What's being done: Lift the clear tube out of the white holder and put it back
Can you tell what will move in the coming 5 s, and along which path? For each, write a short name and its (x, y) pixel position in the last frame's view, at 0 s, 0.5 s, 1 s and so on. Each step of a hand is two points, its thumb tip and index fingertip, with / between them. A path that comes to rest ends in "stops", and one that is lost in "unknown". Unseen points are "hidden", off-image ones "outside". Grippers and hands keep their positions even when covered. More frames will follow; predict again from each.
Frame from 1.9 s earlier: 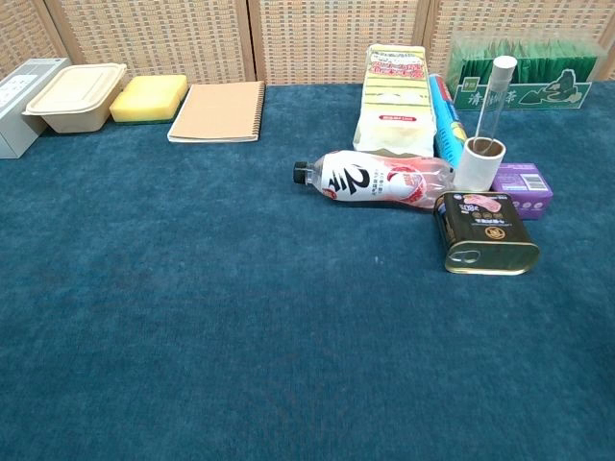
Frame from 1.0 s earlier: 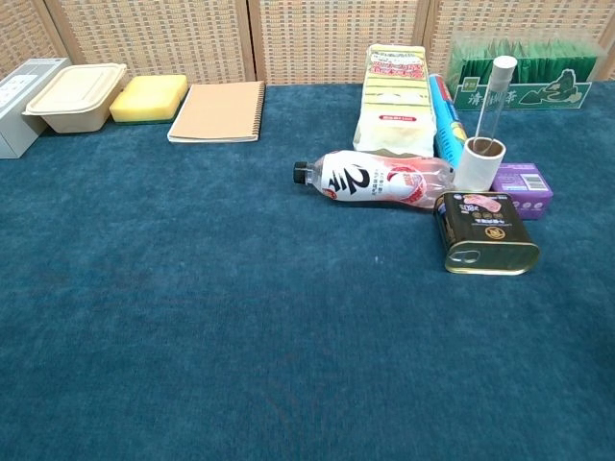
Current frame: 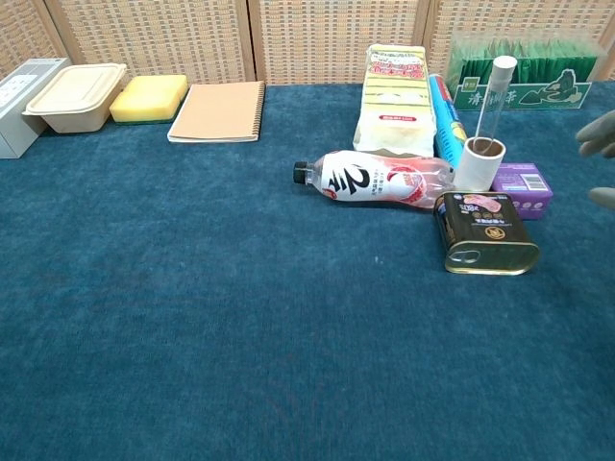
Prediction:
five-fingered robot hand: (591, 194)/(578, 137) (554, 169)/(550, 109) (522, 157)/(519, 101) (490, 160)/(485, 108) (459, 158)/(458, 114) (461, 146)/(461, 106) (468, 143)/(473, 114) (467, 141)/(474, 116) (470, 145)/(473, 118) (476, 143)/(476, 115) (477, 139)/(477, 113)

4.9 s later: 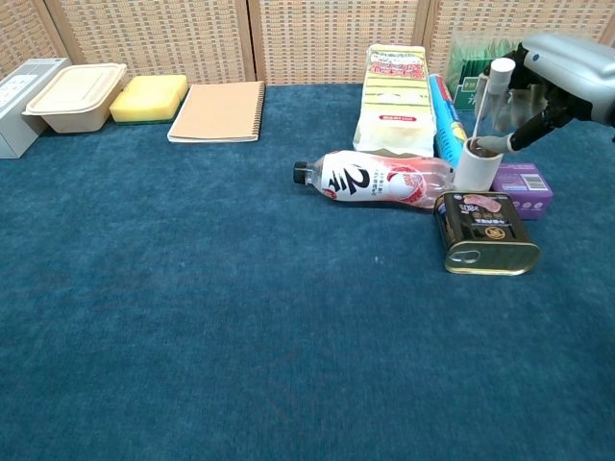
clear tube with white cap: (487, 123) (484, 110) (490, 85) (499, 69) (506, 61) (517, 52) (542, 36) (593, 21) (613, 31) (606, 36) (595, 32)
five-fingered robot hand: (478, 141)/(478, 115) (476, 130)/(477, 105) (482, 108)/(482, 80) (494, 82)/(495, 52) (510, 57)/(512, 28) (526, 37)/(529, 9) (552, 15)/(555, 0) outside outside outside outside

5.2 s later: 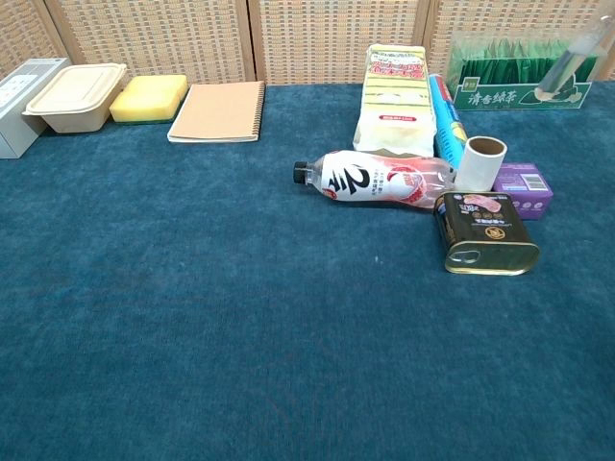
clear tube with white cap: (592, 31) (563, 39) (545, 56) (517, 64) (500, 70) (510, 62) (521, 73) (514, 89) (502, 100) (491, 119) (492, 132)
five-fingered robot hand: outside (580, 10)/(588, 0) (553, 36)/(558, 10) (523, 46)/(527, 20) (502, 54)/(508, 29) (512, 50)/(518, 26) (523, 60)/(529, 37) (513, 82)/(518, 59) (497, 112)/(498, 90) (481, 135)/(483, 109) (488, 137)/(484, 101)

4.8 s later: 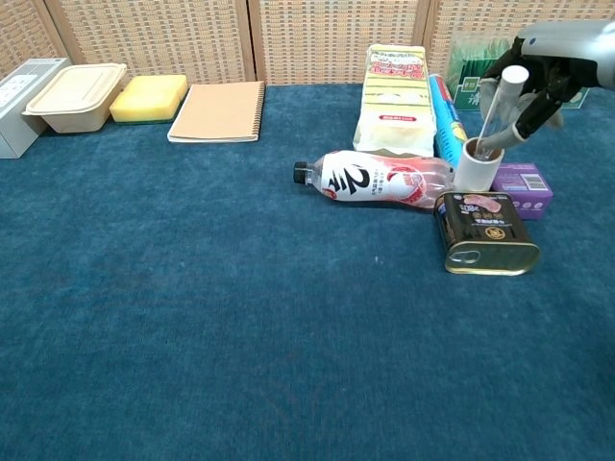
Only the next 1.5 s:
five-fingered robot hand: (480, 144)/(485, 117) (502, 126)/(482, 78) (593, 74)/(571, 29) outside

